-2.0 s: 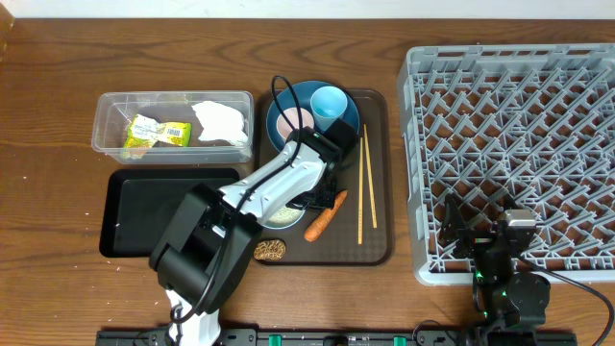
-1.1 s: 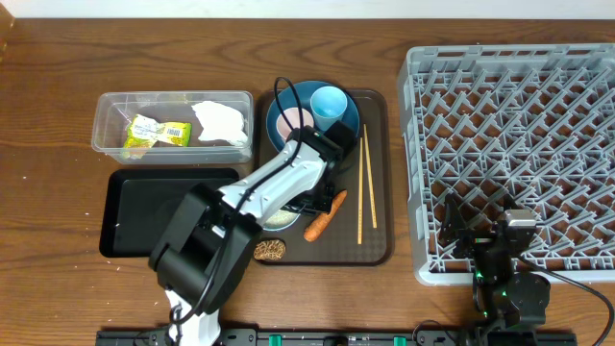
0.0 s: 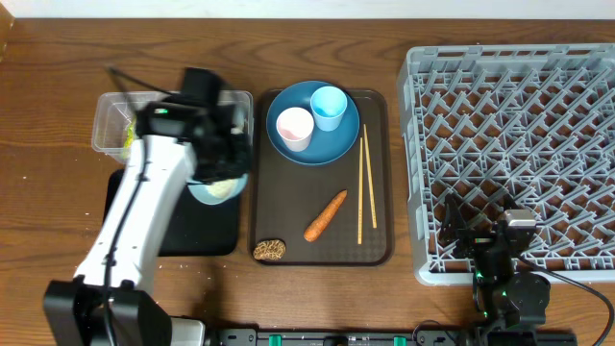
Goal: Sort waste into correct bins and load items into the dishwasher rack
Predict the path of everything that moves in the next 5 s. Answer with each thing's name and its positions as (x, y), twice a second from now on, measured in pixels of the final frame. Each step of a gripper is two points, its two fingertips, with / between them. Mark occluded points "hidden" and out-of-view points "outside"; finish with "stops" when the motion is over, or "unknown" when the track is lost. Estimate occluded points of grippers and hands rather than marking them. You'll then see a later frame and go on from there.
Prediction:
light blue bowl: (216, 175) (175, 166) (161, 173) (165, 178) (169, 183) (170, 186) (166, 188) (163, 190) (164, 193) (165, 193) (170, 188)
white rice: (218, 180) (170, 173) (157, 192) (159, 203) (160, 213) (162, 220) stops
robot's left gripper: (242, 170)/(243, 169) (189, 153)/(189, 152) (156, 169)/(156, 168) (149, 168)/(149, 167) (155, 172)/(155, 172) (160, 178)/(159, 178) (154, 180)/(154, 180) (156, 183)/(155, 182) (155, 182)/(155, 182) (156, 186)/(156, 186) (161, 176)/(160, 176)

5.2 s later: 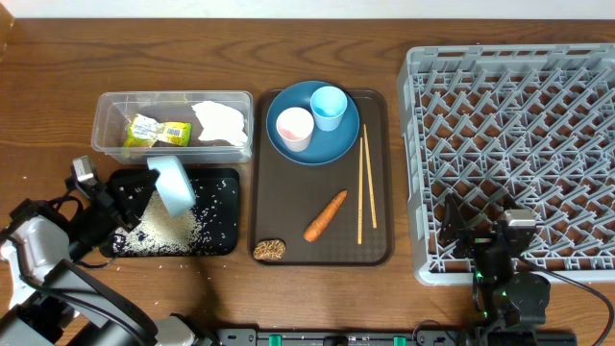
light blue bowl: (172, 185) (172, 180) (171, 186) (178, 200) (204, 201) (206, 201) (206, 201) (206, 201) (206, 201) (204, 197) (204, 190)
robot's left gripper: (160, 175)/(160, 174) (159, 176)/(159, 175) (159, 178)/(159, 177) (167, 182)/(168, 182) (174, 178)/(175, 176) (175, 207)/(193, 197) (164, 218)/(180, 207) (175, 219)/(184, 213) (181, 221)/(186, 218) (181, 217)/(182, 216) (175, 207)/(176, 206)

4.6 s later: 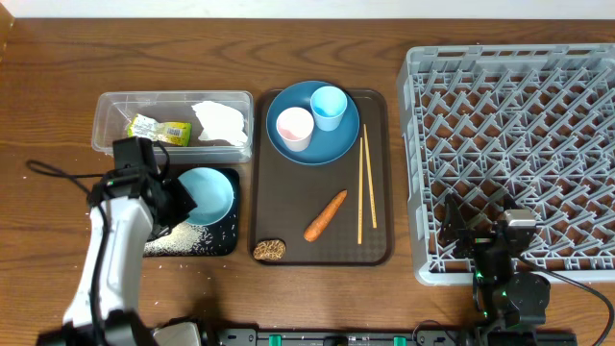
light blue bowl: (204, 196) (205, 188) (250, 187) (276, 189) (284, 190) (284, 190) (283, 190) hidden hidden (282, 189) (282, 189)
robot's left gripper: (178, 214)/(179, 213) (180, 206)/(181, 205) (226, 192)/(227, 192) (254, 196)/(255, 195) (254, 189)/(260, 188) (245, 195)/(262, 195) (277, 197)/(296, 205) (296, 219)/(312, 231) (301, 216)/(316, 228) (304, 221)/(318, 234) (311, 222)/(322, 233)

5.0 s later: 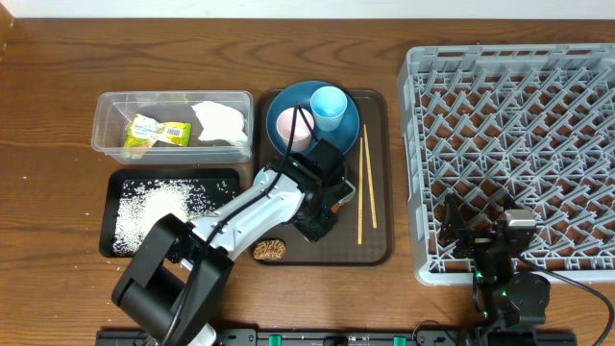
orange carrot: (325, 216) (325, 216) (323, 216) (321, 216) (322, 208) hidden hidden (150, 197) (156, 200) (163, 202) hidden
robot's left gripper: (311, 222)/(322, 233) (309, 221)/(324, 235) (309, 215)/(323, 229) (311, 219)/(319, 227) (312, 215)/(318, 221) (255, 165)/(264, 168) (150, 190)/(157, 183) (152, 208)/(157, 200) (159, 212)/(168, 199) (157, 215)/(175, 192) (199, 234)/(227, 222)

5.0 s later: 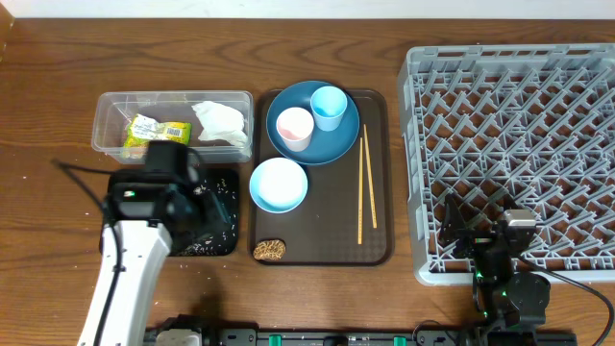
robot's left gripper: (199, 234)/(227, 222) (236, 238)/(265, 236) (250, 245)/(279, 246) (252, 246)/(283, 248) (253, 250)/(284, 252) (252, 250)/(287, 253) (259, 253)/(277, 255) (256, 243)/(275, 245) (212, 206)/(231, 202) (190, 204)/(226, 192) (186, 187)/(222, 172)

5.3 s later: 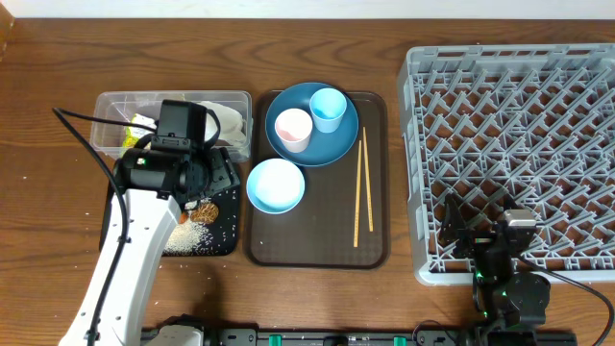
pink cup: (294, 130) (294, 130) (294, 130) (294, 130) (294, 130) (296, 131) (299, 132) (294, 129) (268, 109) (273, 105) (300, 119)
robot's left gripper: (189, 187)/(225, 173) (200, 183)/(236, 170) (233, 163)/(267, 154) (263, 136)/(290, 129) (270, 129)/(297, 122) (273, 137)/(295, 131) (283, 129)/(285, 129) (278, 136)/(279, 136) (249, 112)/(250, 112) (251, 105)/(252, 105) (286, 116)/(286, 116)

